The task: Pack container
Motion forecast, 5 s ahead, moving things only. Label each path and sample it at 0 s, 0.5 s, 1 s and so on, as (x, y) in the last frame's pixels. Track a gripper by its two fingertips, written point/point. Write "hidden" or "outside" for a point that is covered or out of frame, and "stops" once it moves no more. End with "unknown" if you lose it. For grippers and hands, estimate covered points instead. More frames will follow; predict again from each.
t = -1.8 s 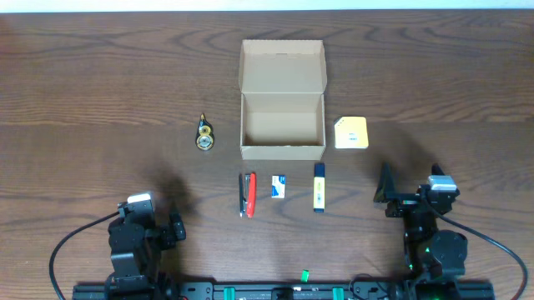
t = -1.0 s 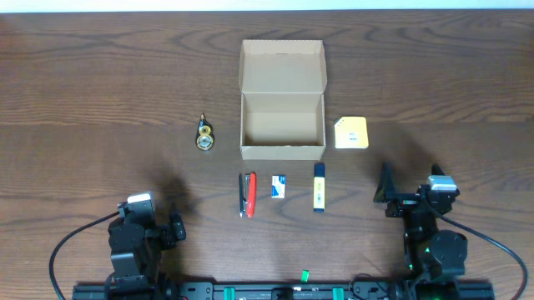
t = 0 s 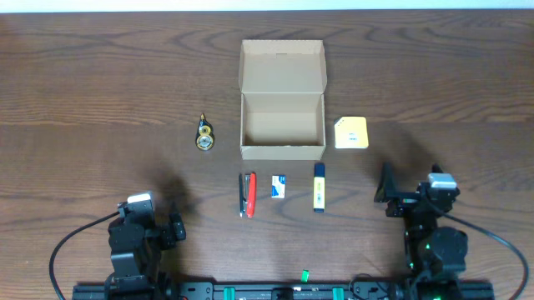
robot's right gripper: (386, 163)/(432, 164) (398, 119)/(449, 123) (397, 77)/(448, 83) (374, 92)/(418, 97) (366, 102)/(407, 107) (362, 106)/(401, 111) (354, 106)/(392, 113) (336, 131)/(370, 133) (336, 136)/(369, 139) stops

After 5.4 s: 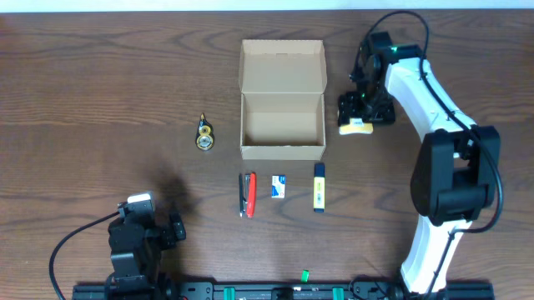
yellow sticky note pad: (355, 118) (360, 98) (307, 98) (296, 105) (297, 123) (298, 132) stops
robot's right gripper: (342, 123)/(370, 124) (346, 103)/(375, 103) (293, 108)/(322, 99) (283, 112)/(309, 102) (287, 135)/(311, 126) (282, 134)/(311, 122) (264, 111)/(295, 97) (329, 92)/(369, 85) (344, 162)/(381, 157) (326, 194)/(361, 198) (317, 189)/(348, 200)

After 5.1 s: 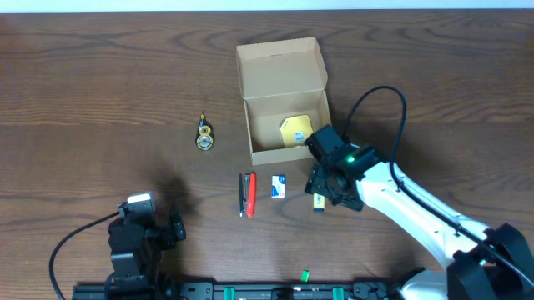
yellow highlighter with dark blue cap: (319, 187) (319, 187) (319, 187) (319, 187) (322, 192) (326, 199) hidden hidden hidden hidden hidden
robot's right gripper: (315, 186)/(346, 198) (312, 184)/(340, 196) (311, 185)/(335, 196) (310, 183)/(332, 194) (318, 191)/(324, 194) (325, 202)/(330, 204) (320, 178)/(326, 180) (301, 123)/(307, 123) (300, 118)/(306, 117) (300, 119)/(306, 118) (298, 122)/(311, 120)

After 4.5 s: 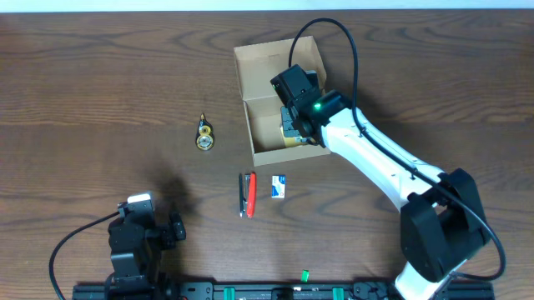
robot's right gripper: (300, 119)/(306, 118) (298, 122)/(311, 120) (292, 112)/(309, 110) (296, 117)/(323, 114) (318, 159)/(346, 158) (284, 212)/(313, 213) (270, 208)/(295, 216) (269, 199)/(293, 210) (270, 185)/(292, 197) (272, 188)/(291, 199) (277, 192)/(286, 197)

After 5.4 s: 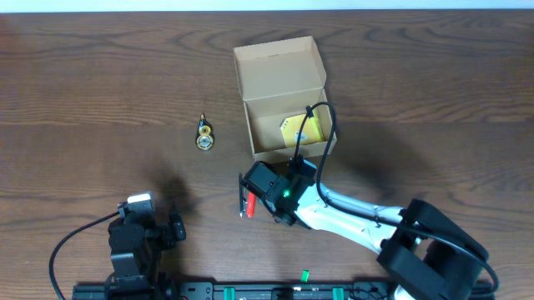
robot's right gripper: (278, 198)/(286, 202) (276, 215)/(284, 218) (274, 187)/(283, 190) (305, 117)/(314, 120) (293, 117)/(302, 118) (295, 122)/(306, 123) (294, 121)/(308, 122) (281, 106)/(302, 104) (314, 150)/(362, 140) (344, 191)/(388, 191) (350, 187)/(393, 191)

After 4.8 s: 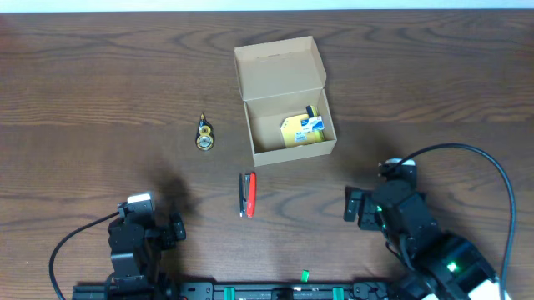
robot's left gripper: (132, 212)/(173, 205) (132, 212)/(173, 205) (132, 212)/(173, 205) (132, 212)/(173, 205) (132, 212)/(173, 205) (130, 210)/(170, 199) (115, 147)/(158, 135) (136, 117)/(176, 107) (159, 112)/(196, 105) (173, 110)/(208, 105) (186, 133)/(220, 129)
robot's right gripper: (347, 189)/(391, 192) (368, 190)/(410, 195) (374, 196)/(416, 195) stops

